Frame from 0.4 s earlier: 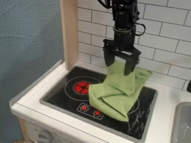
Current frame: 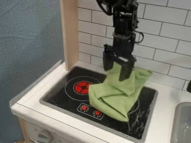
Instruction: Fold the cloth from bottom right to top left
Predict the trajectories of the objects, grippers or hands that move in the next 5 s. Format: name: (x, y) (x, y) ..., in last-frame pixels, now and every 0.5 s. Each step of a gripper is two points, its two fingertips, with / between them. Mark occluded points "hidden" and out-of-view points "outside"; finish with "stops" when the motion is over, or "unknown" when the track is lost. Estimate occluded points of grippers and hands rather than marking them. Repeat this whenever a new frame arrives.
green cloth: (119, 90) (119, 90) (119, 90) (119, 90) (118, 90) (118, 90) (118, 90) (118, 90) (119, 88) (123, 84) (124, 82)
black robot gripper: (107, 70)/(122, 81) (108, 77)/(120, 89) (109, 83)/(118, 97) (114, 93)/(120, 109) (118, 106)/(122, 122) (118, 114)/(120, 123) (118, 114)/(120, 120) (118, 113)/(119, 117) (121, 106)/(122, 109) (130, 89)/(131, 93) (128, 80)/(129, 83)

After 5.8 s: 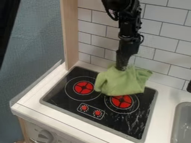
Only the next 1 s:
black robot gripper: (120, 68)/(121, 70) (118, 69)/(119, 72) (115, 71)/(118, 76)

